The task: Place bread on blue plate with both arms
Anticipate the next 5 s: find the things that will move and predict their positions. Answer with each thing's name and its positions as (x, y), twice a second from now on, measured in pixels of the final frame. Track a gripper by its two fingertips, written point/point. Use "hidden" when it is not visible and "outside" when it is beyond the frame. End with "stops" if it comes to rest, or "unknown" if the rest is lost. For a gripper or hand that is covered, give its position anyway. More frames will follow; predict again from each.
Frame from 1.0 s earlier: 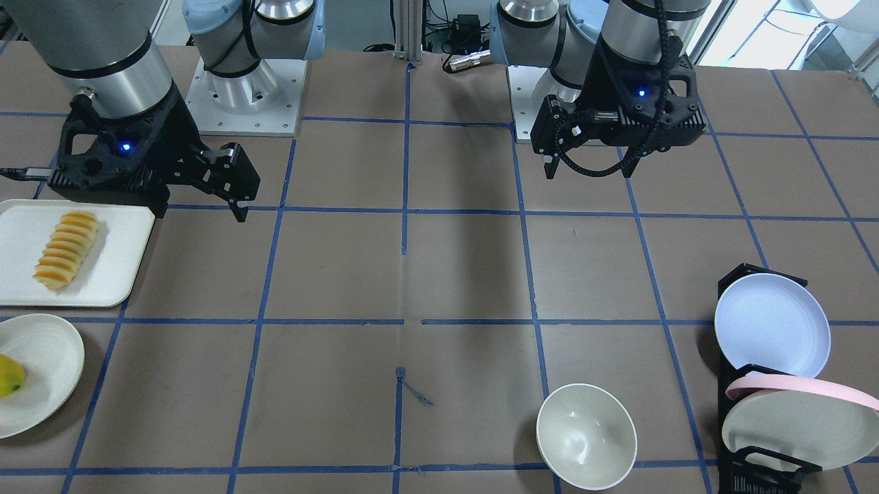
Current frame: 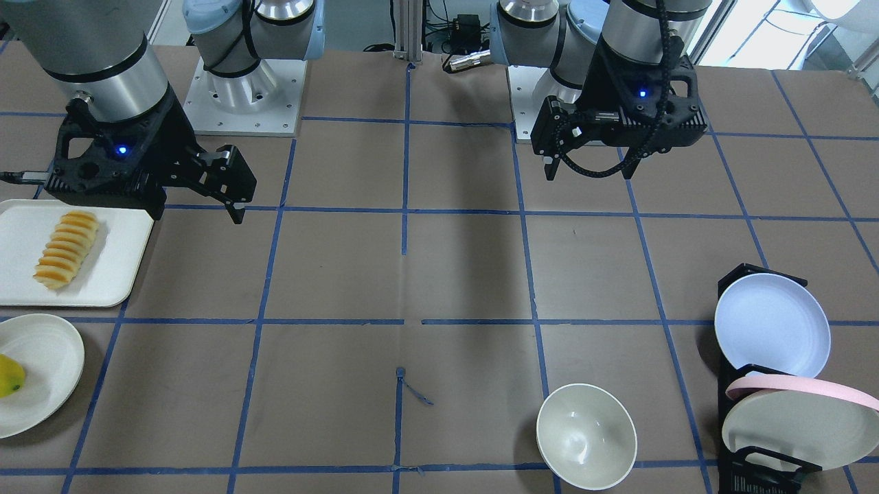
ridged yellow bread: (66, 248) (66, 248) (66, 248) (66, 248) (66, 248) (66, 248) (66, 248) (66, 248) (66, 248) (60, 247) (43, 242)
blue plate: (772, 325) (772, 325) (772, 325) (772, 325) (772, 325) (772, 325) (772, 325) (773, 323) (774, 321) (752, 317) (677, 307)
robot's left gripper: (621, 175)/(551, 176) (623, 174)/(553, 174) (624, 173)/(554, 174) (691, 175)/(624, 186) (795, 192)/(746, 217) (857, 241)/(826, 271) (845, 280)/(819, 308) (824, 294)/(808, 312) (811, 300)/(811, 300) (811, 285)/(811, 285) (779, 247)/(779, 247)
robot's right gripper: (239, 218)/(166, 215) (215, 222)/(140, 221) (177, 230)/(103, 230) (134, 238)/(63, 237) (108, 253)/(44, 254) (99, 258)/(40, 258) (75, 248)/(22, 243) (80, 253)/(33, 246) (85, 261)/(39, 255) (74, 258)/(55, 256) (54, 247)/(46, 246)

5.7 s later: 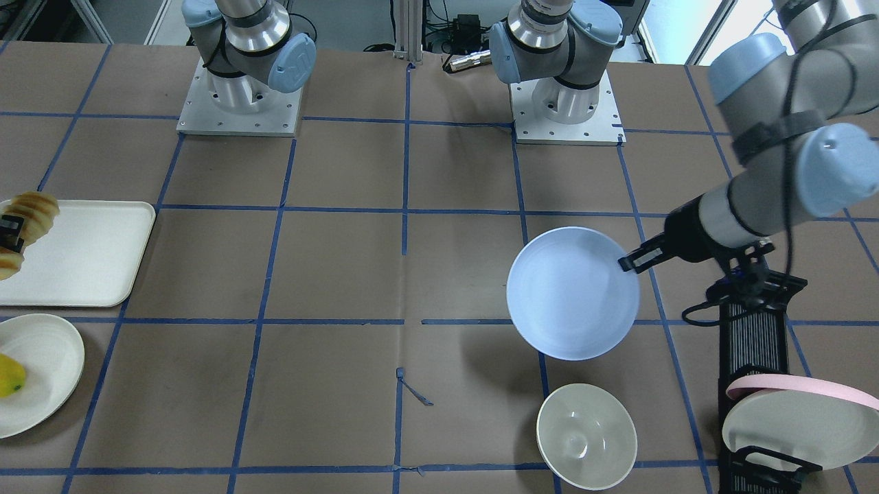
ridged yellow bread: (18, 235) (46, 247) (91, 260) (169, 271) (255, 280) (342, 287) (382, 294) (385, 302) stops
blue plate: (573, 294) (480, 300) (417, 304) (409, 304) stops
robot's left gripper: (613, 268)/(613, 268) (501, 288)/(501, 288) (460, 275)/(460, 275) (454, 285)/(454, 285) (462, 288)/(452, 291) (536, 264)/(484, 273) (594, 208)/(532, 212) (603, 178)/(537, 181) stops
robot's right gripper: (18, 248)/(11, 247) (45, 261)/(37, 260) (98, 273)/(90, 273) (182, 280)/(175, 281) (283, 290)/(276, 291) (367, 298)/(361, 298) (403, 303)/(396, 303) (417, 308)/(385, 304) (410, 314)/(358, 310) (312, 263)/(249, 263) (252, 162)/(181, 158)

